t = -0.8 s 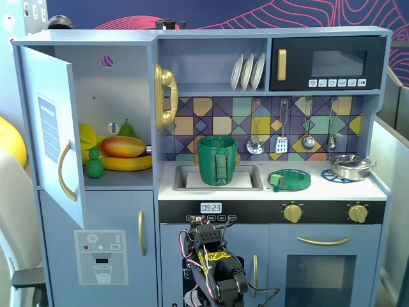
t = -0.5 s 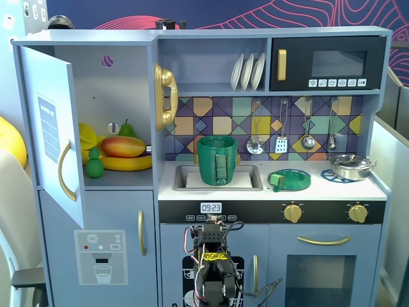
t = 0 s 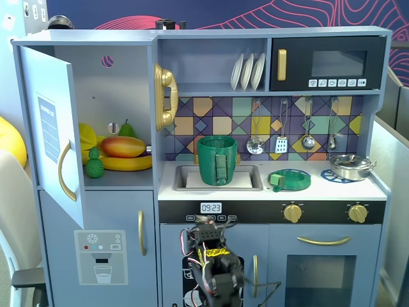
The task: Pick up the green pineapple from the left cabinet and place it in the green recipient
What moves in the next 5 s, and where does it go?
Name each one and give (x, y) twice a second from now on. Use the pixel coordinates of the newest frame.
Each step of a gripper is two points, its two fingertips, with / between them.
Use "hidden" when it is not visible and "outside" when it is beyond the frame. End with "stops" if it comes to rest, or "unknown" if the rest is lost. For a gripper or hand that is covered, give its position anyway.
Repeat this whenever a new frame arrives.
green toy pineapple: (95, 164) (95, 164) (95, 164) (95, 164) (95, 164) (95, 164) (95, 164) (95, 164) (95, 163) (102, 157) (132, 144)
gripper: (206, 275)/(206, 275) (139, 211)/(129, 214) (128, 169)/(114, 175) (122, 157)/(101, 164) (121, 157)/(99, 163) (115, 158)/(92, 165) (107, 153)/(83, 160) (102, 156)/(78, 164) (96, 155)/(90, 157) (101, 149)/(95, 152) (130, 129)/(124, 132)

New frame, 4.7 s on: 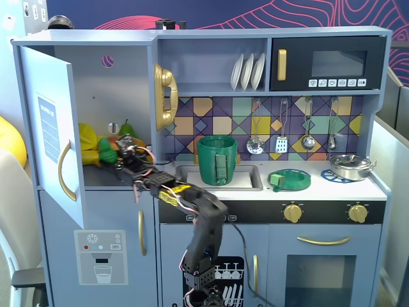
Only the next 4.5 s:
green toy pineapple: (107, 152) (149, 139) (190, 125) (212, 122) (219, 127) hidden hidden hidden hidden hidden
gripper: (110, 141)/(104, 145) (150, 122)/(144, 125) (198, 112)/(192, 114) (231, 109)/(226, 110) (228, 117)/(223, 118) (220, 117)/(207, 118) (220, 114)/(204, 114) (215, 136)/(197, 136) (214, 200)/(190, 202) (216, 251)/(185, 251)

